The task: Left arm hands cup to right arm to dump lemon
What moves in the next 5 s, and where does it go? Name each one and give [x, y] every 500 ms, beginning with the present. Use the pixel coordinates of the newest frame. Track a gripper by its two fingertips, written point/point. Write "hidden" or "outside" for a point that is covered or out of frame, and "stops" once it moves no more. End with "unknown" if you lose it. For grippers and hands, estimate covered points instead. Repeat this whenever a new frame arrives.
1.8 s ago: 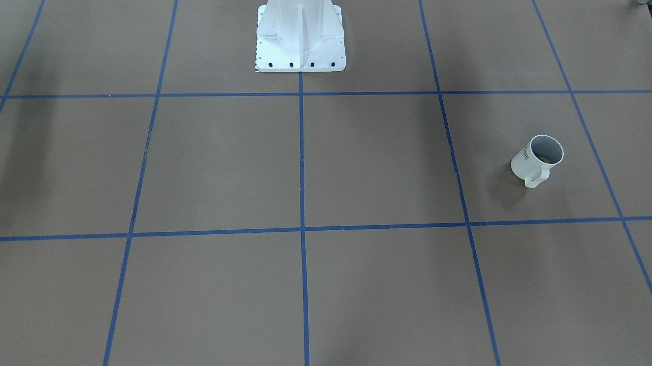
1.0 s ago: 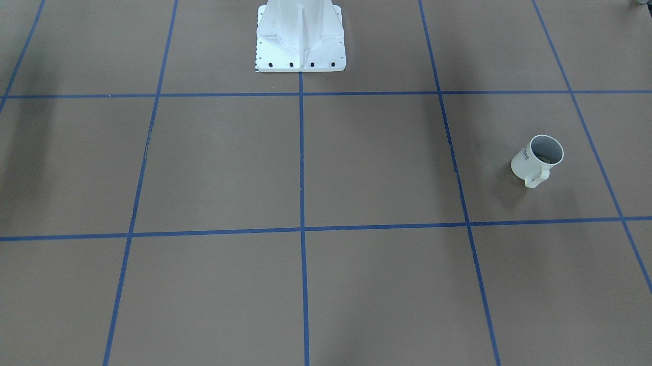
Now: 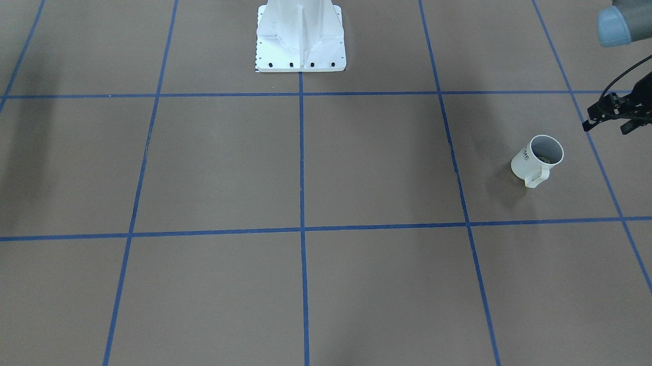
white mug: [537, 161] [537, 161] [537, 161] [530, 159] [517, 155] [504, 151] [409, 154] [345, 175] [324, 189] [312, 196] [298, 174]
lemon slices: [538, 162] hidden hidden hidden hidden hidden [403, 154] [346, 175] [323, 189] [311, 196] [298, 174]
robot's left gripper: [619, 132]/[583, 129] [595, 149]/[560, 146] [569, 155]/[536, 153] [552, 157]/[537, 156] [547, 151]/[546, 151] [509, 147]/[507, 147] [423, 147]/[422, 147] [355, 169]/[353, 170] [320, 186]/[319, 188] [318, 189]/[317, 190] [306, 171]/[305, 173]
robot's right gripper: outside outside outside outside outside outside outside [88, 200]/[33, 225] [178, 181]/[127, 207] [253, 144]/[211, 164] [275, 127]/[234, 146]

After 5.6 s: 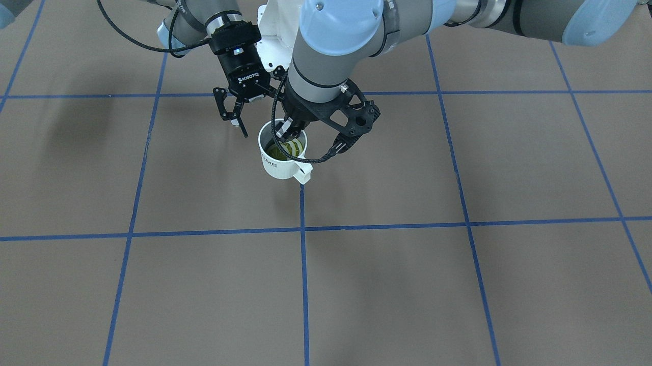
white mug: [283, 150] [278, 143] [273, 136] [267, 128] [266, 127] [266, 125] [265, 124] [265, 123] [264, 122] [263, 121] [228, 133]
lemon slices: [284, 150] [279, 143] [274, 135] [268, 127] [268, 126] [268, 124] [267, 123] [267, 122] [266, 122] [265, 121] [230, 134]
robot's left gripper: [287, 141]/[286, 142] [280, 132]/[279, 134] [274, 124]/[273, 125] [270, 118]/[269, 119] [269, 116]/[268, 117] [269, 116]/[268, 117] [268, 115]/[267, 116] [268, 113]/[266, 114] [274, 109]/[266, 117] [302, 89]/[269, 118] [327, 103]/[295, 135]
robot's right gripper: [279, 130]/[237, 147] [280, 131]/[237, 147] [280, 132]/[238, 148] [279, 133]/[237, 149] [278, 136]/[235, 151] [278, 136]/[236, 151] [278, 136]/[236, 150] [278, 136]/[236, 150] [277, 138]/[239, 151] [276, 136]/[238, 150] [252, 147]/[212, 161]

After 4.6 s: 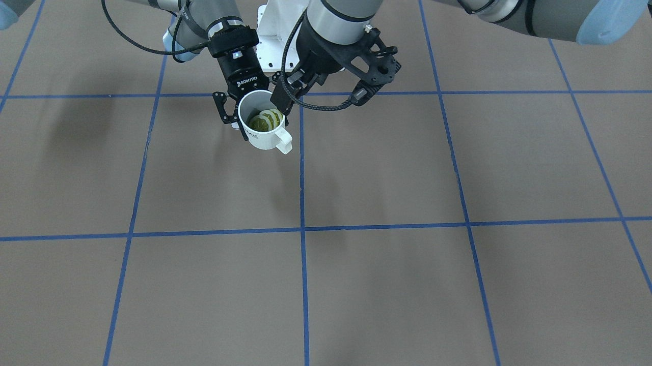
white mug: [263, 121] [221, 136] [178, 149] [118, 149] [58, 149] hidden hidden hidden hidden hidden hidden
lemon slices: [265, 121] [223, 136] [183, 150] hidden hidden hidden hidden hidden hidden hidden hidden
robot's left gripper: [307, 90]/[274, 120] [328, 105]/[296, 137] [335, 113]/[304, 144] [337, 115]/[305, 146] [336, 114]/[305, 146] [334, 114]/[302, 145] [329, 112]/[296, 142] stops
robot's right gripper: [275, 135]/[237, 150] [243, 151]/[202, 165] [181, 173]/[135, 183] [125, 173]/[78, 182] [73, 171]/[27, 180] [12, 173]/outside outside outside outside outside outside

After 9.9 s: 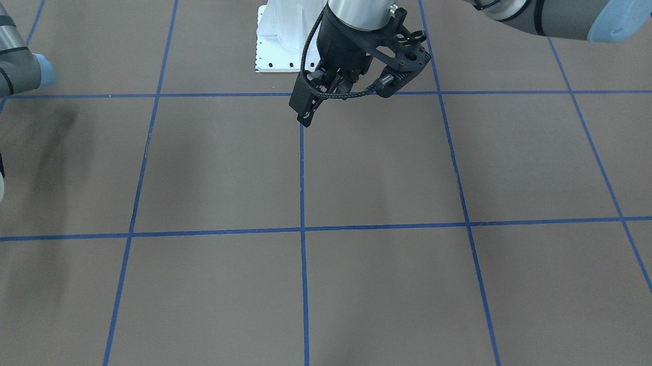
white mug: [0, 187] [51, 215] [136, 206] [225, 193] [253, 179] [270, 168] [271, 163] stops
robot's left gripper: [332, 105]/[296, 132] [337, 118]/[300, 145] [327, 133]/[286, 160] [303, 148]/[254, 171] [307, 144]/[258, 162] [300, 140]/[255, 157] [298, 143]/[259, 158] [298, 145]/[261, 159] [294, 143]/[261, 155] [289, 143]/[264, 153] [289, 143]/[266, 153]
robot's right gripper: outside [46, 231]/[37, 242] [154, 236]/[120, 247] [241, 211]/[202, 223] [272, 192]/[233, 202] [285, 183]/[245, 192] [284, 176]/[244, 184] stops

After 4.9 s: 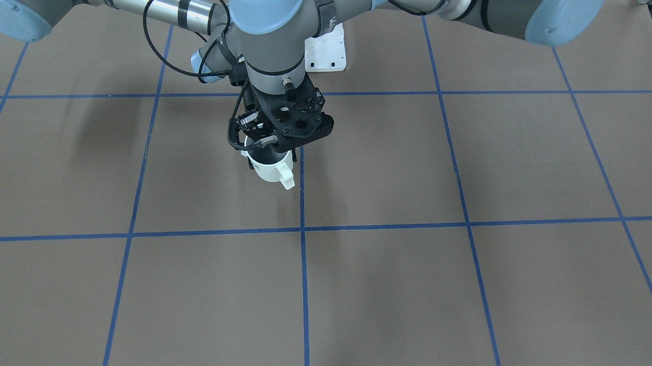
white mug: [271, 160] [269, 158] [268, 157] [266, 156] [293, 158] [321, 161] [419, 169] [498, 173] [533, 170] [538, 165] [542, 160]
robot's left gripper: [289, 143]/[265, 153] [279, 146]/[274, 148] [277, 145]/[275, 146] [277, 146]/[276, 147] [283, 150]/[281, 150] [334, 151]/[332, 151] [445, 161]/[443, 161] [527, 170]/[525, 170] [558, 161]/[556, 161] [562, 147]/[561, 147] [564, 150]/[562, 150]
robot's right gripper: [284, 173]/[244, 180] [284, 172]/[244, 180] [285, 171]/[240, 179] [281, 171]/[236, 180] [279, 171]/[235, 180] [272, 181]/[227, 189] [230, 223]/[183, 232] [148, 261]/[96, 276] [39, 248]/outside outside outside

